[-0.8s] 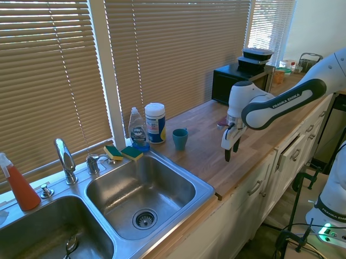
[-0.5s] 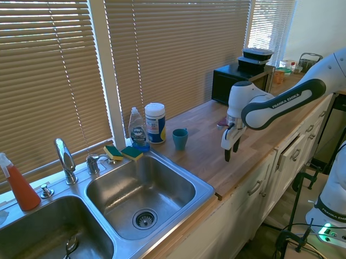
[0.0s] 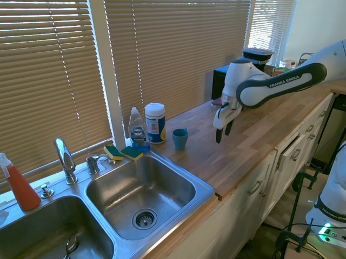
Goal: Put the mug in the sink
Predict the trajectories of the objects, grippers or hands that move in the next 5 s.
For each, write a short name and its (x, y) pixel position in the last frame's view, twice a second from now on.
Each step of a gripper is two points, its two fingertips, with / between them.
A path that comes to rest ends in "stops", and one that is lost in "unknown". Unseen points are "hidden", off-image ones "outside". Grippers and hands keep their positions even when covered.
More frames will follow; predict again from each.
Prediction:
teal mug: (180, 139) (180, 139) (180, 139) (180, 139) (180, 139) (180, 139) (179, 139) (173, 143) (157, 160) (141, 177) (129, 192)
gripper: (226, 134)/(218, 141) (211, 121)/(199, 125) (196, 122)/(182, 124) (191, 131)/(178, 133) (191, 136)/(177, 138) (189, 137)/(180, 139) (186, 139)/(183, 140) (183, 138)/(182, 138) (165, 145)/(164, 146) (141, 172)/(141, 172) (136, 188)/(136, 188)

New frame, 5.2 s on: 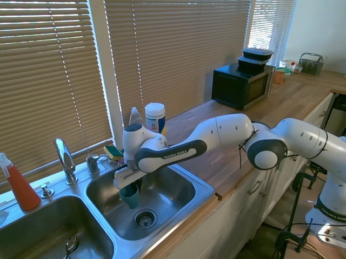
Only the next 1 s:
teal mug: (130, 196) (131, 202) (133, 206)

